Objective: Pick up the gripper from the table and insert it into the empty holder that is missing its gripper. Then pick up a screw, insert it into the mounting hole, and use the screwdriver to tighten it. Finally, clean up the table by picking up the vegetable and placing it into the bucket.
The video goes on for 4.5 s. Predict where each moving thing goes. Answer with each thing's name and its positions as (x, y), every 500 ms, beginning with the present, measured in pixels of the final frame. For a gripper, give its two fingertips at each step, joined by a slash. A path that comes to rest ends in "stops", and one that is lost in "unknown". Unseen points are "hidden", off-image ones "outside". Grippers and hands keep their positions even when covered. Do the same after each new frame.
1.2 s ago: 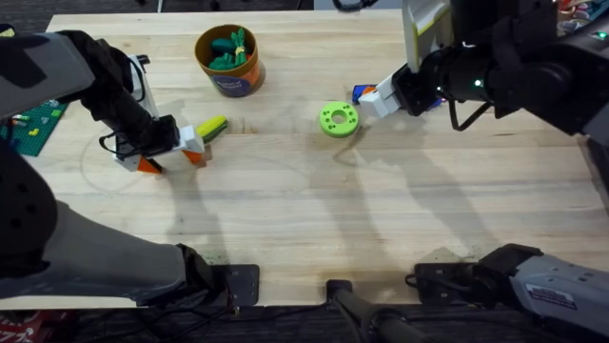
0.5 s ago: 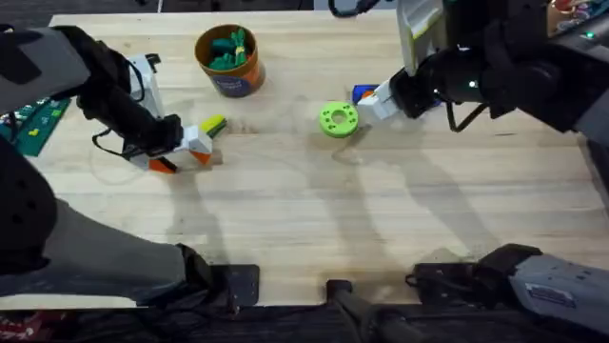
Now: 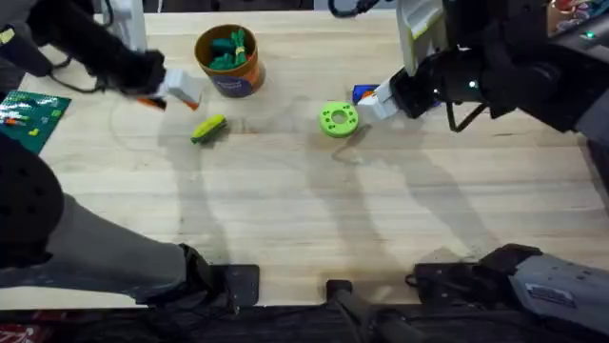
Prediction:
yellow and green toy corn: (208, 129) (208, 129) (208, 129) (208, 129) (204, 111) (192, 66) (181, 21) (204, 34) (216, 43) (217, 44)
left gripper: (165, 109)/(198, 110) (181, 91)/(214, 102) (194, 125)/(227, 137) (196, 129)/(229, 146) (194, 114)/(224, 132) (185, 71)/(209, 86) (175, 29)/(193, 39) (199, 37)/(222, 48) (199, 34)/(237, 45) (183, 22)/(230, 32)

